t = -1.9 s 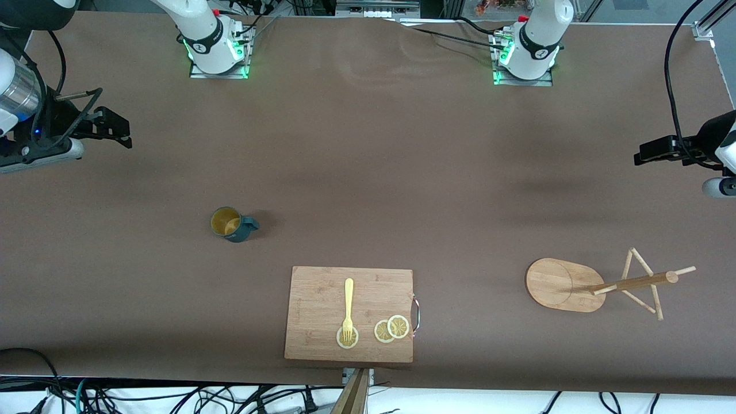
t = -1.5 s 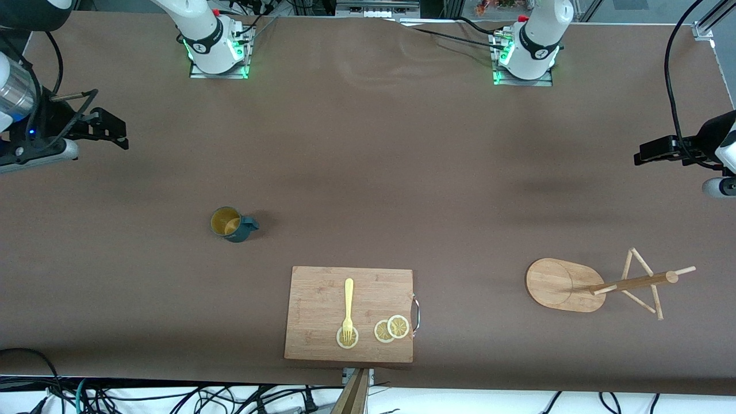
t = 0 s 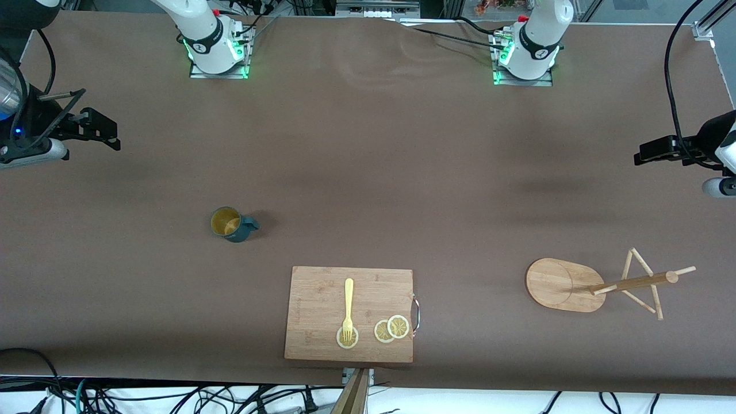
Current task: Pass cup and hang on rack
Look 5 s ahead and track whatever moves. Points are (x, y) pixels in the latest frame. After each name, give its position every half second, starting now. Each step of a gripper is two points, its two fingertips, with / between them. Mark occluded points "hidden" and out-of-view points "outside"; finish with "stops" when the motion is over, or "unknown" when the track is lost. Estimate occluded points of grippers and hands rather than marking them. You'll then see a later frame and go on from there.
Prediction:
teal mug with yellow interior: (233, 224) (233, 224) (233, 224) (233, 224) (233, 224) (233, 224) (233, 224) (241, 225) (283, 220) (344, 203) (378, 184)
robot's right gripper: (71, 156)/(117, 147) (96, 171)/(139, 162) (119, 184)/(159, 175) (143, 212)/(179, 203) (186, 231)/(218, 222) (193, 234)/(224, 225) (202, 229)/(221, 224) (217, 230)/(223, 228) (256, 225)/(258, 225) (338, 198)/(340, 197) (396, 169)/(397, 168)

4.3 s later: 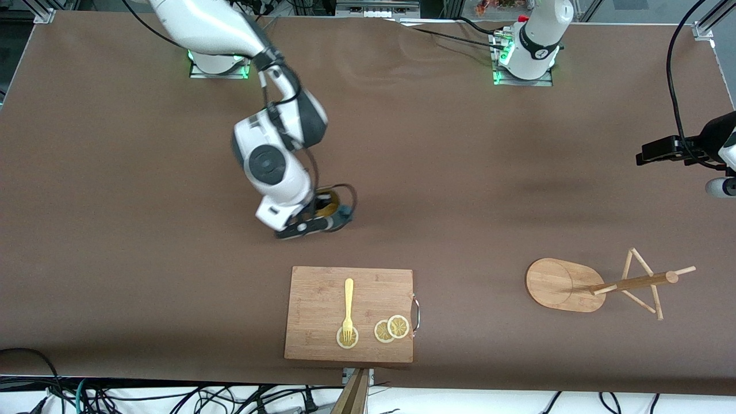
teal mug with yellow interior: (332, 210) (366, 191) (400, 171) (421, 158) stops
robot's left gripper: (638, 160)/(682, 160) (636, 160)/(680, 161) (626, 163)/(669, 164) (602, 160)/(643, 165) (589, 152)/(628, 166) (570, 135)/(598, 165) (536, 132)/(550, 167) (503, 151)/(512, 186) (474, 161)/(480, 194) (466, 156)/(470, 187) (459, 155)/(464, 184)
robot's right gripper: (310, 211)/(311, 210) (381, 177)/(382, 177) (409, 161)/(410, 160) (404, 159)/(407, 159) (398, 161)/(412, 156) (393, 154)/(413, 148) (307, 178)/(346, 168) (193, 165)/(236, 156) (111, 141)/(155, 136) (95, 141)/(142, 137) (99, 142)/(145, 138)

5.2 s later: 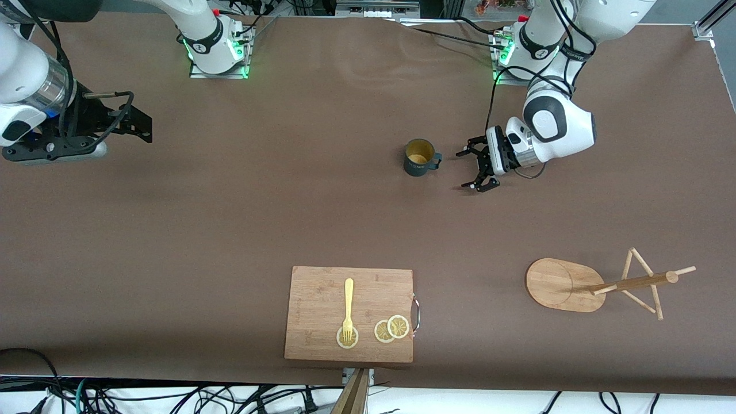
teal mug with yellow interior: (421, 158) (421, 158) (421, 158) (420, 160) (419, 161) (422, 170) (429, 174) (461, 173) (523, 172) (573, 185) (597, 215)
robot's left gripper: (457, 158)/(462, 186) (445, 153)/(449, 181) (432, 147)/(436, 175) (429, 151)/(431, 171) (430, 160)/(431, 166) (434, 166)/(436, 172) (431, 164)/(434, 170) (465, 160)/(467, 166) (533, 150)/(534, 154) (588, 162)/(584, 163) (607, 197)/(601, 197)

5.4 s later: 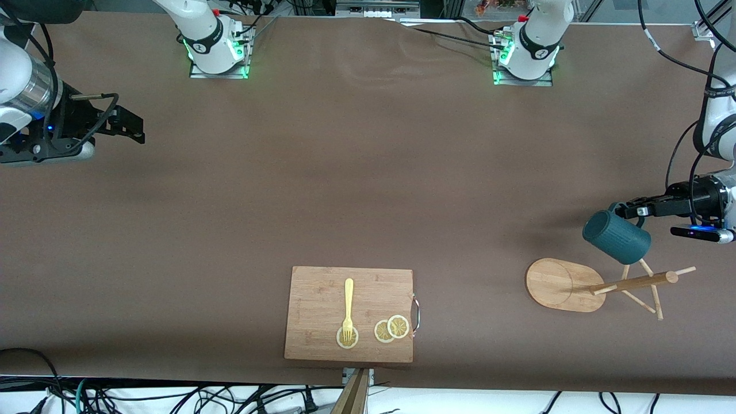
teal mug with yellow interior: (616, 235) (621, 242) (625, 249) (628, 255) stops
robot's left gripper: (623, 214)/(617, 213) (626, 225)/(619, 224) (636, 230)/(629, 229) (632, 234)/(624, 234) (636, 237)/(621, 236) (645, 229)/(612, 228) (637, 190)/(613, 189) (646, 159)/(636, 160) (638, 163)/(648, 167) (616, 190)/(645, 193) (639, 186)/(683, 192)

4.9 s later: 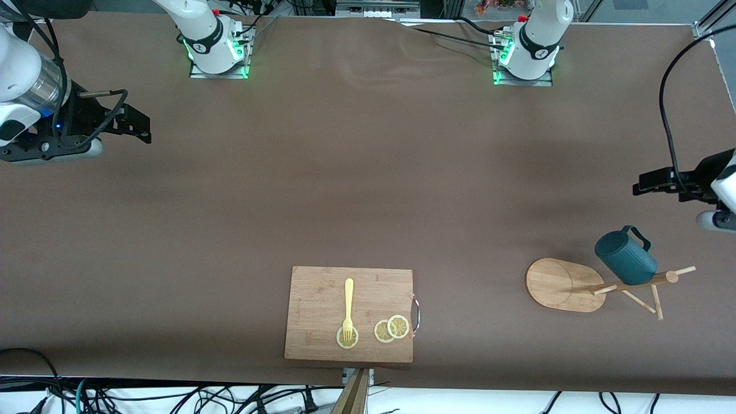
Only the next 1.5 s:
robot's left gripper: (634, 190)/(676, 196) (660, 159)/(707, 162) (636, 161)/(681, 162) (622, 159)/(668, 160)

